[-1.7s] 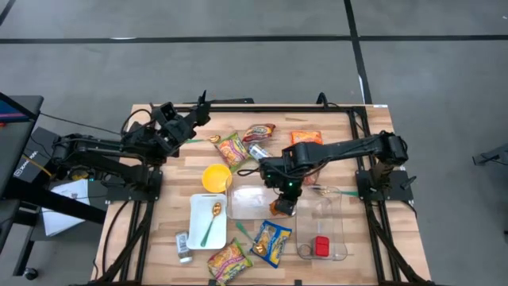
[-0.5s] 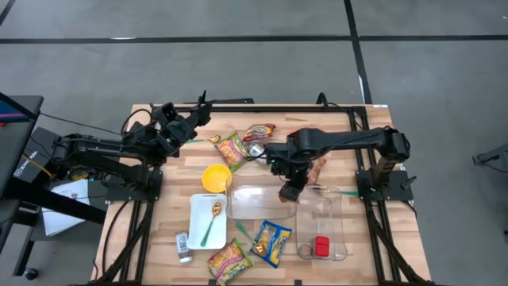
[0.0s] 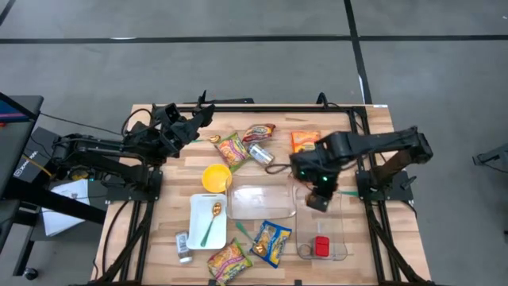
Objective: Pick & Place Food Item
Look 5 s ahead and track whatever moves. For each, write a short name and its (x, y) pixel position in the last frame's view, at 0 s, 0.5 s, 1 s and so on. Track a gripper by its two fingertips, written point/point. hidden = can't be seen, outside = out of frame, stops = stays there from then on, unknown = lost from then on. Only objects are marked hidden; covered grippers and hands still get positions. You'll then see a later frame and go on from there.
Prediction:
brown toy chicken wing: (315, 200) (329, 220) (334, 232) (335, 239) hidden hidden hidden hidden (334, 242) stops
robot's left gripper: (214, 106)/(203, 116) (216, 108)/(204, 118) (216, 109)/(204, 119) (216, 109)/(204, 119) (218, 111)/(207, 120) (218, 111)/(207, 120) (218, 111)/(207, 120) (219, 111)/(209, 121) (226, 116)/(218, 127) stops
robot's right gripper: (321, 203)/(321, 203) (339, 220)/(339, 220) (341, 230)/(341, 230) (343, 243)/(343, 243) (339, 248)/(339, 248) (336, 250)/(336, 250) (336, 253)/(339, 246) (336, 246)/(342, 237) (311, 183)/(312, 174) (316, 164)/(318, 154) (315, 162)/(318, 152)

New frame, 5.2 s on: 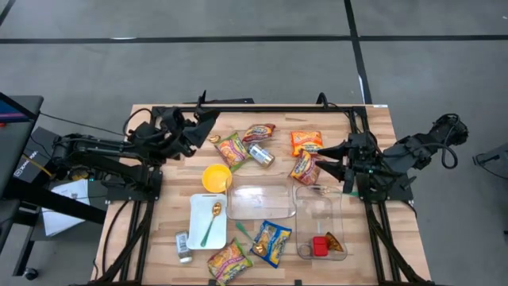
robot's left gripper: (221, 108)/(215, 120) (225, 87)/(233, 98) (234, 102)/(243, 110) (256, 100)/(267, 109) (231, 123)/(243, 132) (223, 141)/(233, 150) (228, 146)/(237, 156) (230, 143)/(237, 152) (227, 148)/(234, 155) (228, 148)/(233, 153) (231, 152)/(231, 152)

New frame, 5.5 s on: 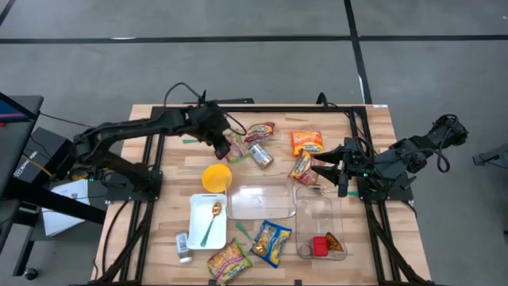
green noodle packet: (233, 146) (248, 180) (267, 198) (275, 203) (276, 200) (277, 201) (278, 204) (275, 204) stops
robot's left gripper: (231, 146)/(231, 146) (243, 177)/(243, 177) (262, 200)/(262, 200) (272, 199)/(272, 199) (273, 197)/(273, 197) (275, 199)/(275, 199) (275, 200)/(275, 200) (273, 196)/(274, 201) (242, 194)/(242, 194) (243, 182)/(243, 182) (249, 184)/(249, 184)

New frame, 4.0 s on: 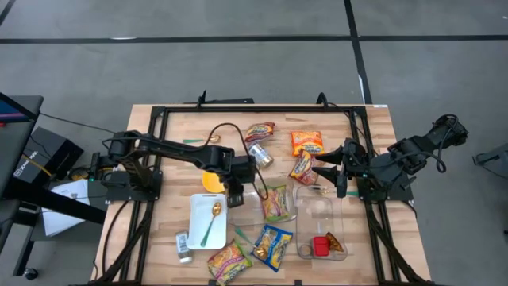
robot's left gripper: (242, 194)/(242, 194) (243, 182)/(243, 182) (249, 184)/(249, 184) (263, 190)/(263, 190) (236, 193)/(236, 193) (212, 204)/(212, 204) (212, 207)/(212, 207) (221, 201)/(221, 201) (226, 202)/(226, 202) stops

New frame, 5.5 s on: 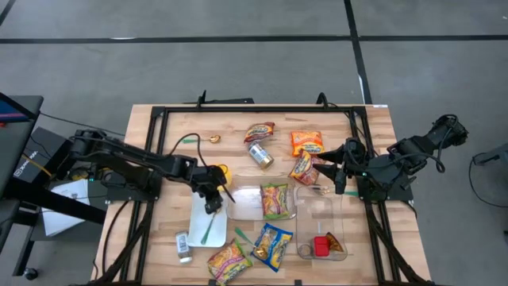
robot's left gripper: (222, 201)/(222, 201) (225, 172)/(225, 172) (209, 144)/(209, 145) (211, 144)/(212, 147) (212, 145)/(212, 149) (170, 234)/(168, 237) (156, 250)/(159, 252) (161, 264)/(166, 266) (162, 273)/(177, 277) (171, 265)/(187, 271) (176, 259)/(193, 262)

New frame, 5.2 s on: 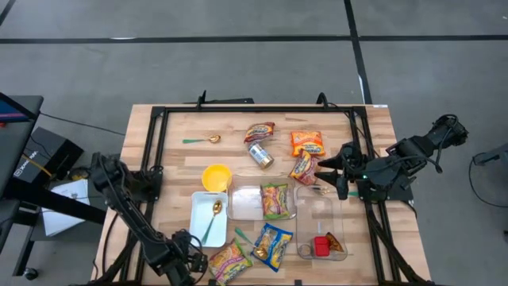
white-labelled spice shaker: hidden hidden hidden hidden (171, 239) (184, 220) (203, 198) (217, 188) (223, 185) (225, 183) (225, 188)
robot's left gripper: (178, 261)/(195, 264) (174, 260)/(189, 263) (173, 258)/(184, 261) (164, 262)/(174, 266) (158, 254)/(166, 259) (175, 234)/(182, 239) (193, 209)/(199, 213) (207, 202)/(212, 205) (213, 196)/(217, 198) (215, 196)/(218, 197) (213, 200)/(216, 201)
robot's right gripper: (315, 174)/(318, 164) (315, 174)/(318, 165) (315, 174)/(318, 165) (310, 178)/(314, 168) (305, 179)/(308, 169) (302, 174)/(303, 161) (283, 168)/(285, 151) (257, 187)/(253, 171) (244, 201)/(237, 184) (234, 204)/(226, 186) (233, 198)/(225, 181)

